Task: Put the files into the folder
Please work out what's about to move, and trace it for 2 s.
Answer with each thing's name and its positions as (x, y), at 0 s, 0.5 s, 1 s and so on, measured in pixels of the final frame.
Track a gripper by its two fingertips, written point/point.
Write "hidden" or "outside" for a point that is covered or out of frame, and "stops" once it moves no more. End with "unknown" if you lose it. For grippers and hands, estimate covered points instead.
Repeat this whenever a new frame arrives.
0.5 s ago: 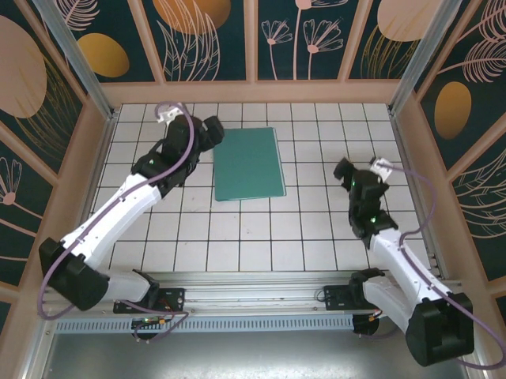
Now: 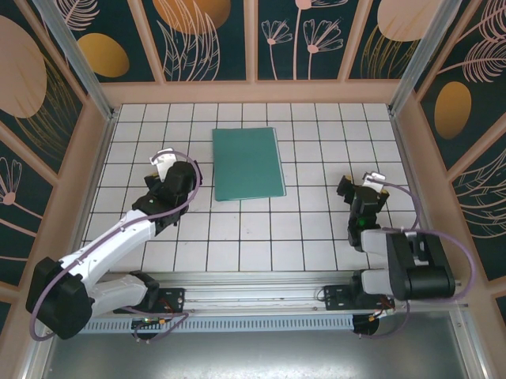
robot's left gripper: (158, 174)/(188, 164) (146, 178)/(175, 170) (132, 175)/(160, 168) (129, 181)/(157, 173) (127, 176)/(155, 168)
robot's right gripper: (350, 177)/(377, 187) (350, 170)/(376, 178) stops

